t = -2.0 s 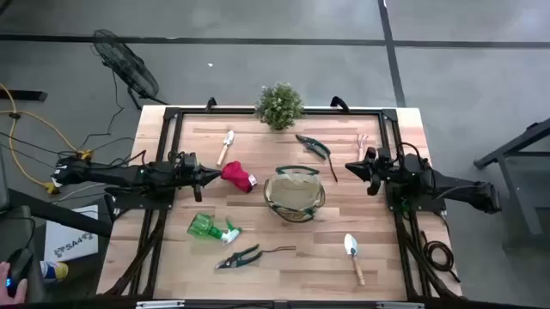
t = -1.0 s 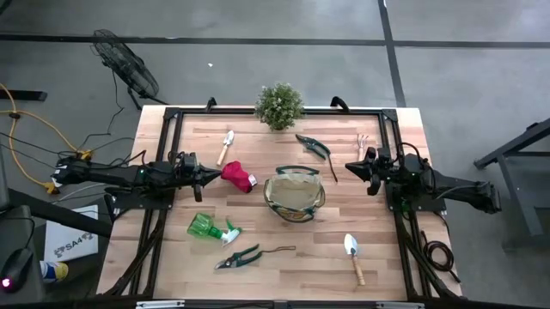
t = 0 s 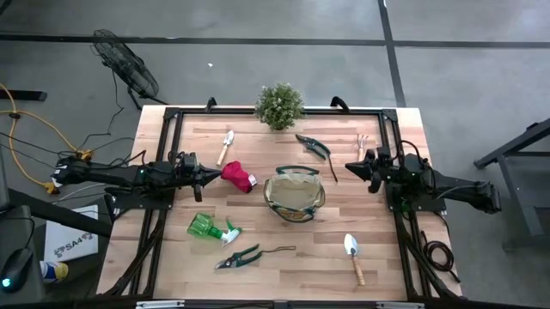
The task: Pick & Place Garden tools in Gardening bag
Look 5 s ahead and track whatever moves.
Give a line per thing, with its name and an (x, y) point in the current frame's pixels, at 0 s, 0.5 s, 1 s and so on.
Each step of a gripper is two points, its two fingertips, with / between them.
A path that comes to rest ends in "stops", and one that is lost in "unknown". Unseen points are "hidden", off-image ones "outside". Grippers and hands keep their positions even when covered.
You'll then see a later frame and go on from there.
robot's right gripper: (344, 166)/(344, 166) (344, 171)/(344, 171) (347, 165)/(347, 165) (340, 170)/(340, 170) (337, 178)/(342, 176) (333, 180)/(339, 177) (333, 180)/(339, 176) (335, 178)/(337, 177) (336, 177)/(336, 177) (339, 172)/(339, 172) (341, 160)/(341, 160)

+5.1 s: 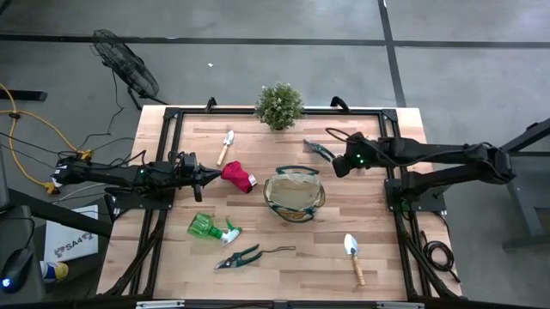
green pruning shears: (321, 151) (328, 146) (339, 157) (331, 143) (338, 159) (334, 169) (340, 184) (340, 199) (327, 206) (324, 201) (322, 197)
robot's right gripper: (341, 158)/(341, 158) (344, 142)/(344, 142) (345, 135)/(345, 135) (348, 131)/(348, 131) (350, 140)/(350, 140) (350, 153)/(350, 153) (352, 173)/(352, 173) (350, 183)/(350, 183) (345, 185)/(345, 185) (338, 182)/(338, 182) (330, 180)/(330, 179)

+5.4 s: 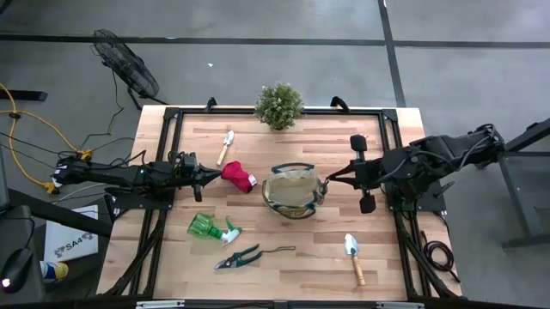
green pruning shears: (321, 193) (322, 189) (323, 185) (322, 183) (320, 182) (319, 182) (320, 182) (322, 182) (322, 185) (323, 189) (323, 190)
robot's right gripper: (330, 177)/(330, 177) (334, 170)/(334, 169) (337, 165)/(337, 164) (336, 167)/(336, 166) (330, 163)/(330, 163) (327, 165)/(327, 165) (331, 162)/(331, 162) (333, 164)/(333, 164) (336, 167)/(336, 167) (340, 177)/(340, 177) (342, 178)/(342, 178)

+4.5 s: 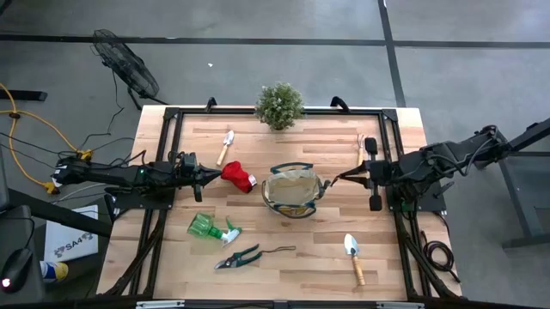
green pruning shears: (323, 189) (323, 190) (322, 188) (320, 186) (313, 184) (311, 189) stops
robot's right gripper: (340, 177)/(340, 177) (342, 178)/(342, 178) (337, 173)/(337, 173) (326, 170)/(326, 170) (319, 172)/(319, 172) (313, 176)/(313, 176) (308, 175)/(308, 175) (306, 165)/(306, 160) (313, 165)/(316, 156) (337, 189)/(344, 183) (343, 217)/(354, 214)

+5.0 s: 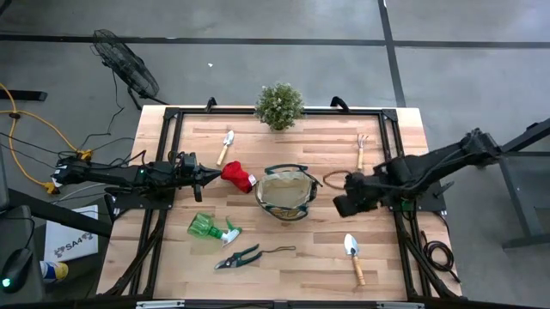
wide trowel with wooden handle: (354, 257) (354, 257) (354, 257) (354, 257) (354, 257) (354, 258) (353, 259) (353, 260) (346, 251) (335, 234) (325, 217)
robot's right gripper: (343, 217)/(354, 214) (350, 249)/(363, 249) (358, 265)/(371, 263) (357, 268)/(369, 264) (349, 261)/(361, 258) (348, 262)/(358, 259) (351, 263)/(356, 261) (350, 266)/(353, 265) (346, 256)/(349, 255) (331, 230)/(333, 229) (321, 220)/(323, 219)

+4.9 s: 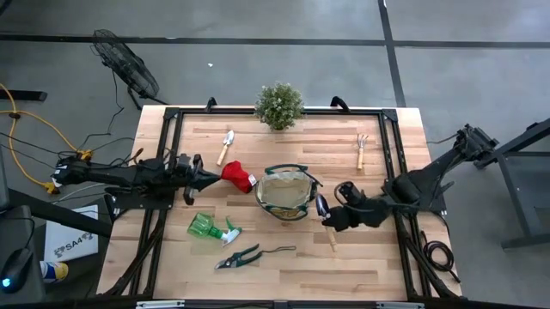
wide trowel with wooden handle: (327, 221) (319, 204) (311, 187) (309, 182) (309, 180) (308, 178) (308, 178) (308, 177) (308, 177) (305, 180) (298, 184)
robot's left gripper: (221, 179)/(221, 179) (229, 175)/(229, 175) (275, 188)/(273, 194) (294, 198)/(289, 207) (314, 208)/(309, 212) (317, 197)/(311, 200) (317, 201)/(311, 204) (316, 201)/(310, 204) (316, 199)/(312, 200) (316, 201)/(313, 202) (315, 194)/(314, 197)
robot's right gripper: (323, 222)/(325, 222) (309, 204)/(310, 205) (306, 189)/(308, 189) (305, 180)/(307, 180) (305, 181)/(306, 181) (304, 181)/(306, 181) (304, 181)/(306, 181) (304, 179)/(305, 180) (304, 180)/(305, 180) (303, 181)/(306, 182) (314, 179)/(318, 179)

